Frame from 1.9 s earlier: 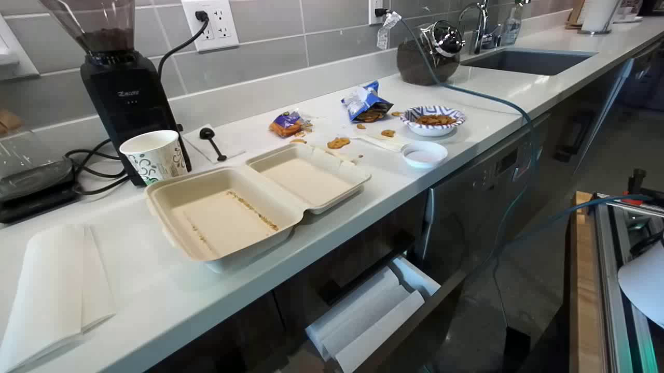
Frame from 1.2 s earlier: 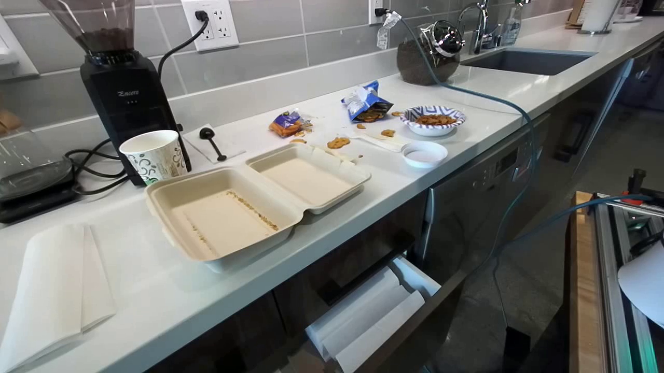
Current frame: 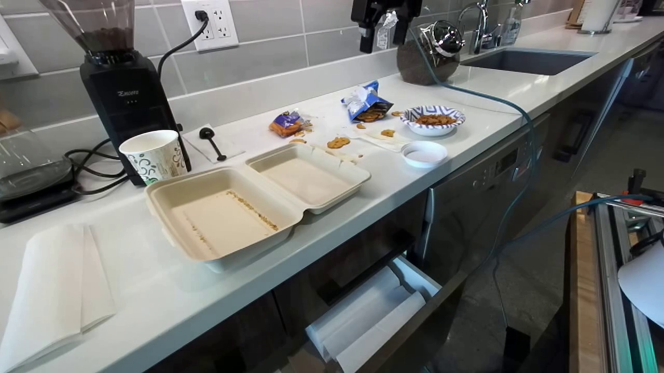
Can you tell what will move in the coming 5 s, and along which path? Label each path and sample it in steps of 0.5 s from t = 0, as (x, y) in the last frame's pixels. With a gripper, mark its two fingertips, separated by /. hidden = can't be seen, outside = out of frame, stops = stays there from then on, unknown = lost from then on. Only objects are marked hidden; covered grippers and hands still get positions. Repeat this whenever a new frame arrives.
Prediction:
gripper: (397, 45)/(367, 53) (396, 49)/(366, 57) (381, 81)/(351, 92) (375, 100)/(345, 112) (370, 110)/(341, 122) (367, 122)/(337, 133) (360, 127)/(328, 138) (358, 128)/(325, 137) stops

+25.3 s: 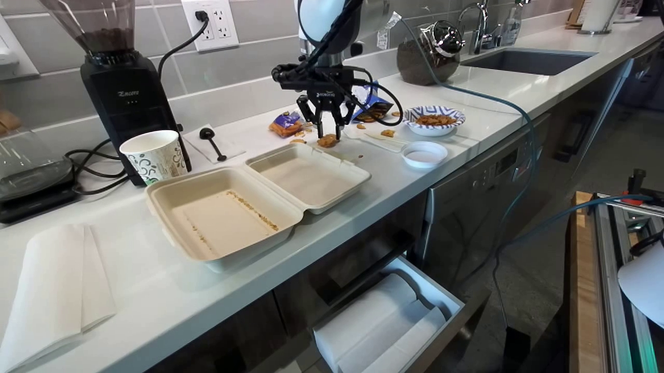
orange snack chip: (327, 140) (327, 137) (330, 137) (334, 137) (337, 138) (340, 142) (340, 145) stops
gripper: (338, 137)/(322, 136) (338, 134)/(323, 133) (342, 133)/(326, 132) (343, 133)/(327, 132) (349, 136)/(332, 135) (351, 139)/(334, 138) (351, 142)/(334, 141) stops

